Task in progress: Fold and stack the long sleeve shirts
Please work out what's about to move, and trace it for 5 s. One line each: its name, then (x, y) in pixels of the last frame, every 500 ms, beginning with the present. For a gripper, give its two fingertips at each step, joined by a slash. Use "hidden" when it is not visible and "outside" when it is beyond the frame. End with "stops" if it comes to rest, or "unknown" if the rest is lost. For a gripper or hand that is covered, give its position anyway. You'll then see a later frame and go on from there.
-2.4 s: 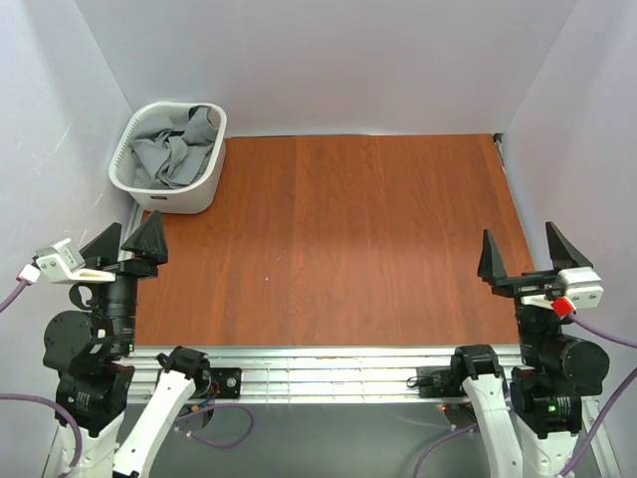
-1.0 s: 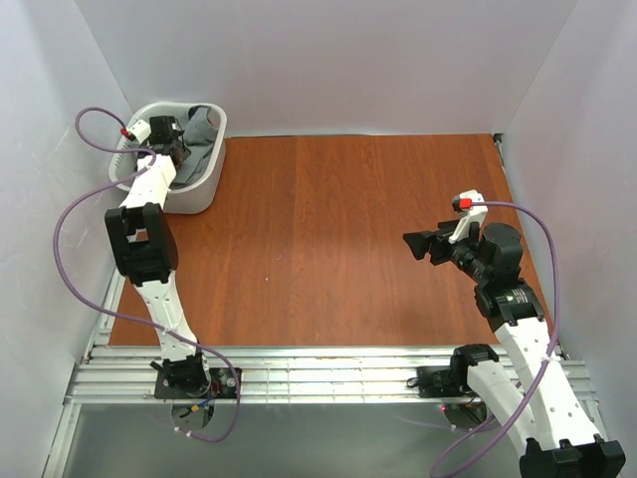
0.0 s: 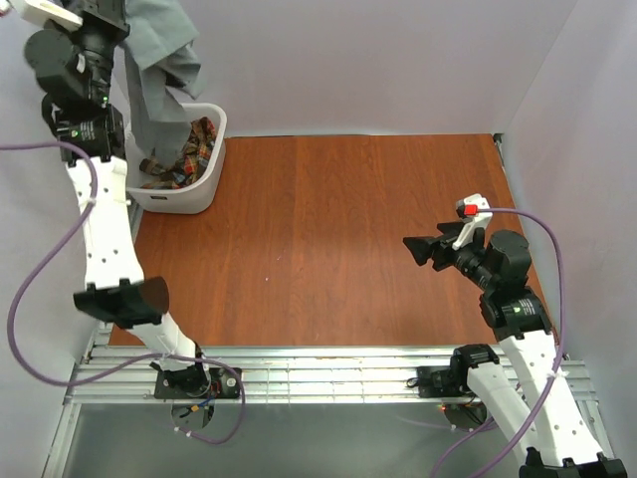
grey long sleeve shirt: (157, 70) (240, 147) (323, 224) (339, 239) (339, 239) (337, 229) (326, 194) (325, 220) stops
left gripper: outside outside (264, 191)/(285, 212) (268, 247)/(281, 271) (288, 272)/(270, 286) (283, 243)/(280, 249) (272, 149)/(271, 159) (265, 197)/(265, 221) (291, 277)/(266, 294) (296, 275)/(274, 288) (291, 265)/(282, 273)
right gripper: (419, 265)/(403, 239) (423, 262)/(407, 238) (426, 259)/(411, 237) (410, 244)/(404, 232) (392, 235)/(400, 217) (402, 231)/(401, 224) (413, 226)/(413, 215) (370, 319)/(371, 294) (400, 240)/(409, 215) (391, 226)/(401, 202) (390, 214)/(395, 202)

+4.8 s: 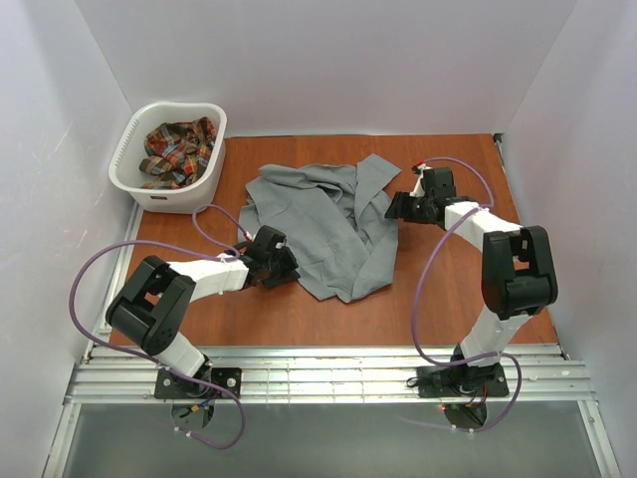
grey long sleeve shirt: (325, 221) (341, 185) (363, 167) (352, 220) (349, 227) (349, 229) (349, 229) (349, 232) (348, 238) stops
left gripper: (300, 273)/(280, 285) (288, 193)/(285, 199) (280, 150)/(279, 156) (262, 248)/(260, 254) (258, 269)/(255, 275) (259, 278)/(256, 284) (259, 275)/(256, 281) (250, 261)/(251, 269) (234, 239)/(244, 252) (234, 219)/(252, 239) (291, 234)/(294, 251)
right gripper: (385, 217)/(396, 195) (424, 168)/(426, 162) (457, 166)/(458, 158) (429, 270)/(430, 262) (429, 269)/(437, 256) (447, 251)/(455, 235) (468, 245)/(470, 239) (482, 238)/(486, 229) (481, 249)/(494, 232) (465, 249)/(482, 226) (411, 229)/(417, 206)

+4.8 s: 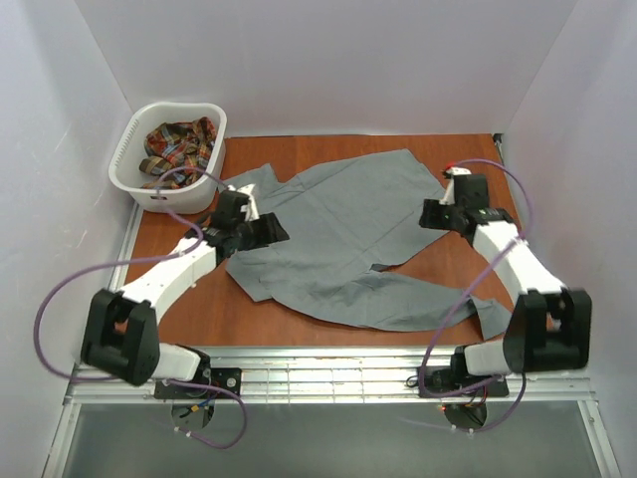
grey long sleeve shirt: (347, 242) (347, 242) (350, 268) (350, 268) (350, 267) (350, 267) (351, 269) (355, 276) (355, 278) (362, 285) (371, 295)
left gripper: (275, 214)/(290, 239) (317, 265)/(300, 270) (300, 301)/(281, 307) (268, 185)/(277, 211) (270, 185)/(273, 202) (273, 185)/(269, 192) (291, 190)/(288, 196) (290, 200)/(294, 222) (283, 209)/(264, 223) (297, 232)/(274, 241) (316, 259)/(296, 264)
right gripper: (419, 226)/(425, 200) (400, 234)/(405, 214) (408, 286)/(417, 261) (399, 243)/(407, 216) (391, 263)/(394, 237) (384, 284)/(380, 259) (385, 291)/(381, 265) (384, 295)/(382, 268) stops

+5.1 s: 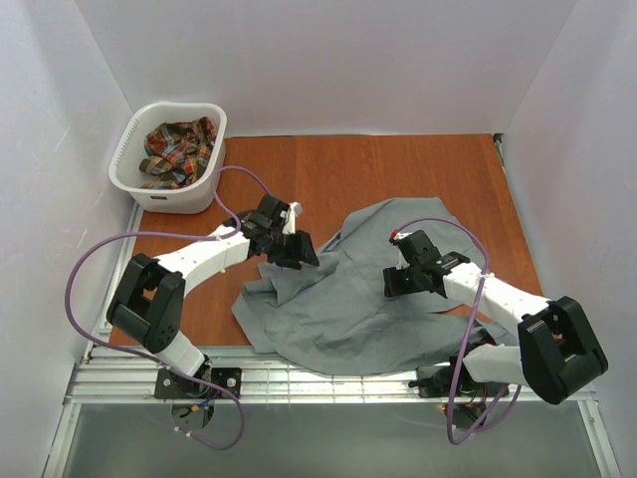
grey long sleeve shirt: (372, 297) (372, 298) (372, 298) (367, 294) (357, 285) (352, 282) (353, 282) (353, 283) (352, 281) (349, 277) (346, 274)
left gripper: (320, 265)/(301, 269) (309, 264)/(289, 268) (298, 262)/(278, 268) (291, 225)/(277, 231) (287, 164)/(282, 168) (272, 145)/(267, 149) (278, 187)/(266, 193) (284, 229)/(264, 237) (284, 225)/(268, 237) (281, 189)/(276, 207) (279, 176)/(278, 196)
right gripper: (385, 297)/(383, 270) (386, 296)/(384, 269) (386, 294)/(385, 267) (385, 292)/(384, 265) (383, 289)/(383, 262) (383, 278)/(384, 251) (383, 285)/(382, 258) (382, 293)/(380, 266) (387, 281)/(387, 254) (395, 257)/(400, 229) (400, 242)/(409, 214)

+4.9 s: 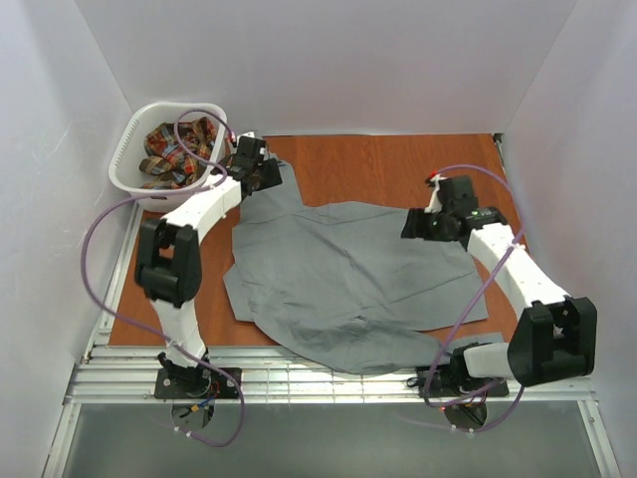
grey long sleeve shirt: (346, 274) (346, 274) (330, 277) (318, 280) (318, 280) (318, 280) (315, 280) (315, 280) (316, 281) (316, 281) (326, 271)
left gripper: (278, 160)/(282, 183) (286, 238)/(265, 247) (276, 250)/(242, 258) (281, 245)/(252, 249) (285, 275)/(255, 279) stops
right gripper: (401, 237)/(410, 209) (398, 263)/(402, 235) (373, 300)/(370, 270) (383, 262)/(385, 233) (403, 249)/(409, 225) (398, 260)/(400, 253) (353, 286)/(357, 280) (375, 270)/(379, 249) (384, 273)/(397, 246) (376, 266)/(383, 259) (406, 200)/(408, 192)

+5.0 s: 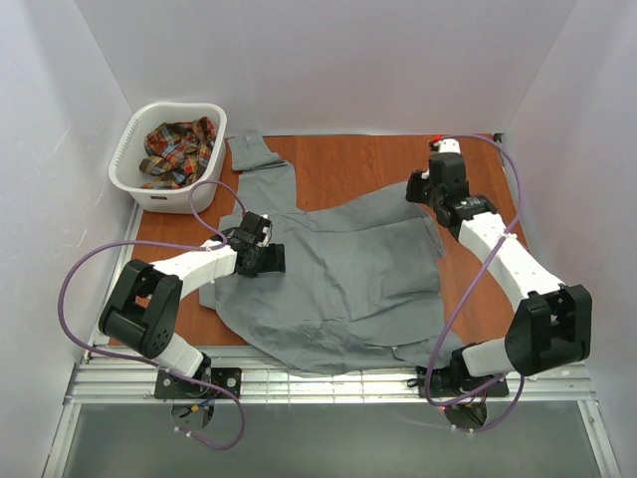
grey long sleeve shirt: (326, 271) (325, 273) (329, 262) (335, 249) (340, 236) stops
left gripper: (286, 272)/(257, 277) (280, 273)/(248, 278) (273, 261)/(253, 273) (266, 246)/(260, 265) (259, 231)/(268, 257) (263, 286)/(246, 300) (259, 291)/(254, 298) (256, 287)/(252, 293) (256, 287)/(249, 295) (274, 298)/(256, 312) (279, 303)/(269, 311)
right gripper: (406, 200)/(408, 192) (393, 253)/(393, 230) (400, 254)/(402, 227) (411, 241)/(416, 215) (423, 228)/(431, 202) (436, 266)/(447, 244) (446, 269)/(453, 259) (449, 264)/(453, 259) (456, 253)/(461, 247) (454, 247)/(459, 240) (453, 249)/(458, 242)

